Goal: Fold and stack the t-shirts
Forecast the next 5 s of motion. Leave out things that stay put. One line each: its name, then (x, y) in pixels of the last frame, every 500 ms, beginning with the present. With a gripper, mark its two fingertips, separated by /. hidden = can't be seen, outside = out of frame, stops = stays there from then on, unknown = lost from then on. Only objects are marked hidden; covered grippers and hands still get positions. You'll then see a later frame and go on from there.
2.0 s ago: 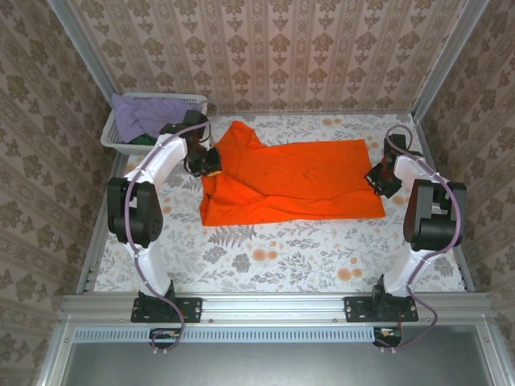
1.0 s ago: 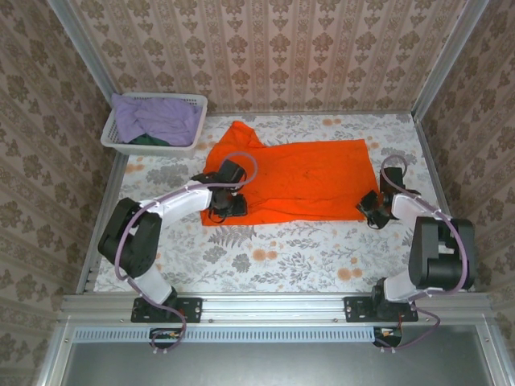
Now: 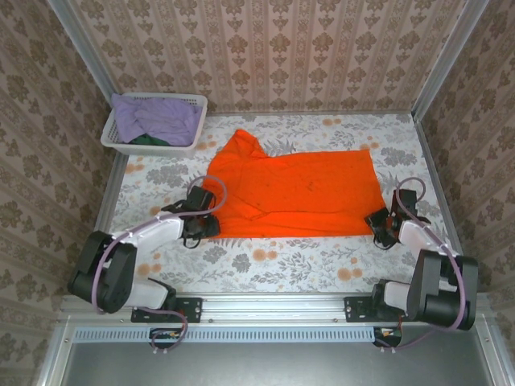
robot's left gripper: (205, 231)/(214, 229) (198, 236)/(208, 234) (213, 224)/(217, 222) (206, 230)/(211, 229) (208, 228)/(212, 227) (207, 231)/(211, 230) (202, 234)/(208, 233) (201, 234)/(207, 233) (200, 234)/(205, 233) (199, 234)/(204, 233) (207, 218)/(217, 217)
robot's right gripper: (368, 223)/(373, 232) (371, 233)/(379, 249) (305, 209)/(316, 212) (248, 219)/(256, 217) (247, 226)/(255, 222) (249, 225)/(256, 221) (252, 224)/(252, 224) (257, 217)/(257, 217) (265, 207)/(265, 207) (269, 199)/(278, 199) (298, 200)/(307, 201)

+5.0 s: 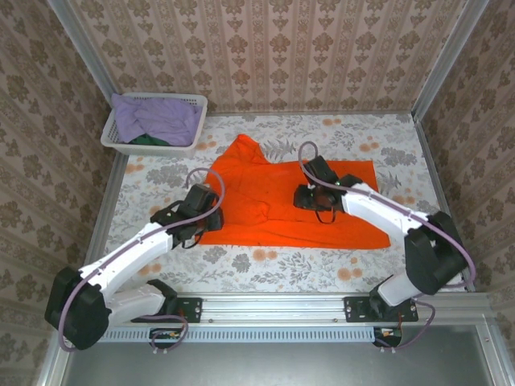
orange t-shirt: (287, 201) (287, 201) (285, 206) (283, 211) (281, 216) stops
robot's left gripper: (208, 218)/(217, 217) (232, 223)/(239, 223) (225, 233)/(233, 233) (216, 245)/(224, 244) (209, 211)/(221, 208) (226, 166)/(236, 159) (239, 162)/(247, 159) (243, 164)/(252, 162) (250, 167)/(256, 166) (258, 166)/(261, 166) (263, 163)/(269, 165)
robot's right gripper: (298, 200)/(308, 202) (312, 232)/(320, 233) (314, 236)/(321, 239) (307, 250)/(316, 253) (311, 229)/(327, 234) (326, 192)/(342, 198) (329, 195)/(344, 200) stops

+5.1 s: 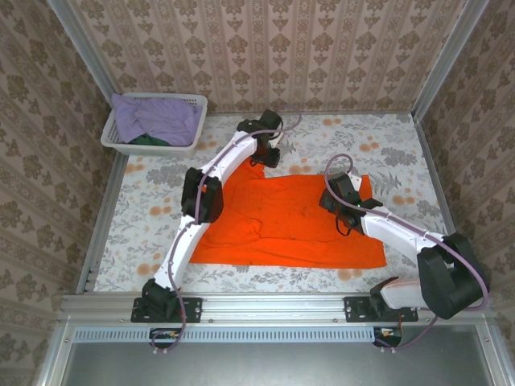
robot's left gripper: (265, 162)/(272, 165) (259, 161)/(268, 162) (244, 150)/(254, 146) (256, 161)/(267, 162) (255, 164)/(263, 165) (261, 165)/(261, 165) (273, 164)/(277, 166) (236, 139)/(253, 141) (225, 136)/(240, 135) (229, 142)/(242, 142) (230, 142)/(240, 142)
robot's right gripper: (328, 196)/(342, 202) (328, 197)/(342, 202) (327, 196)/(340, 201) (327, 196)/(340, 201) (327, 196)/(340, 201) (327, 196)/(340, 201) (327, 196)/(340, 201) (342, 193)/(357, 201) (360, 165)/(375, 174) (363, 171)/(374, 176) (364, 174)/(370, 177)

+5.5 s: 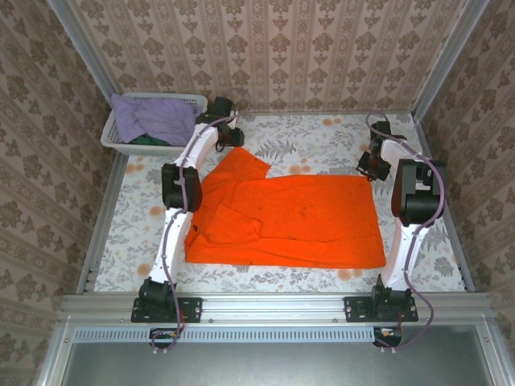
robot's left gripper: (232, 143)/(240, 143) (234, 143)/(241, 144) (235, 144)/(240, 144) (241, 145)/(241, 145) (246, 147)/(246, 147) (239, 136)/(248, 138) (235, 147)/(246, 149) (238, 148)/(242, 149) (242, 149)/(242, 149) (239, 145)/(239, 145) (220, 171)/(220, 171)
robot's right gripper: (367, 176)/(368, 177) (367, 176)/(367, 176) (367, 176)/(367, 176) (367, 176)/(367, 176) (364, 175)/(365, 175) (364, 168)/(365, 168) (363, 168)/(364, 168) (363, 168)/(364, 169) (363, 173)/(363, 173) (366, 177)/(367, 177) (373, 196)/(374, 196)

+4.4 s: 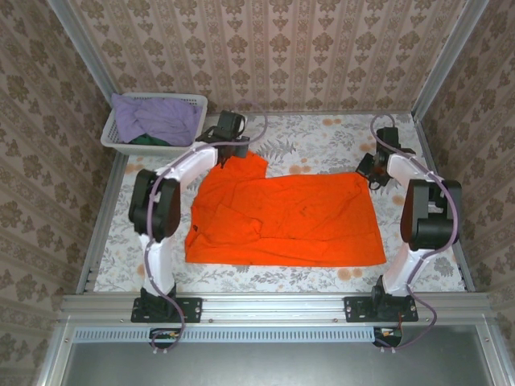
orange t-shirt: (281, 216) (282, 220) (284, 228) (284, 229) (284, 229) (284, 229) (286, 226) (290, 226) (286, 225) stops
robot's left gripper: (238, 145)/(238, 145) (224, 169)/(224, 169) (211, 191)/(211, 191) (186, 201)/(197, 199) (217, 181)/(228, 180) (203, 189)/(211, 187) (190, 191)/(197, 187) (211, 175)/(221, 172) (204, 196)/(210, 193) (200, 193)/(211, 187) (210, 188)/(217, 184)
robot's right gripper: (365, 175)/(365, 175) (371, 194)/(371, 195) (376, 201)/(376, 201) (384, 206)/(389, 214) (351, 191)/(356, 196) (346, 194)/(351, 198) (350, 189)/(356, 196) (365, 184)/(372, 191) (369, 199)/(374, 204) (341, 172)/(354, 182) (242, 186)/(253, 185)

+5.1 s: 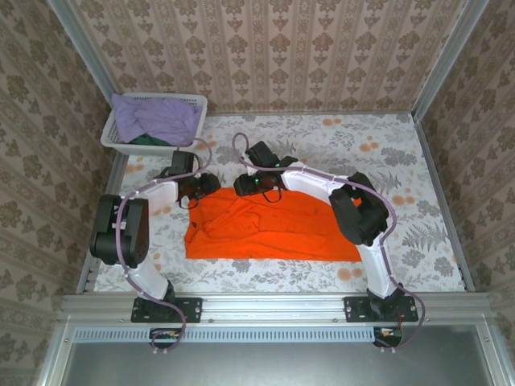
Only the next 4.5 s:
robot's right gripper: (239, 189)/(249, 187) (236, 194)/(245, 192) (237, 198)/(243, 196) (243, 203)/(244, 203) (245, 205)/(245, 205) (251, 214)/(251, 214) (255, 226)/(261, 223) (246, 207)/(249, 206) (236, 213)/(237, 213) (245, 224)/(246, 223)

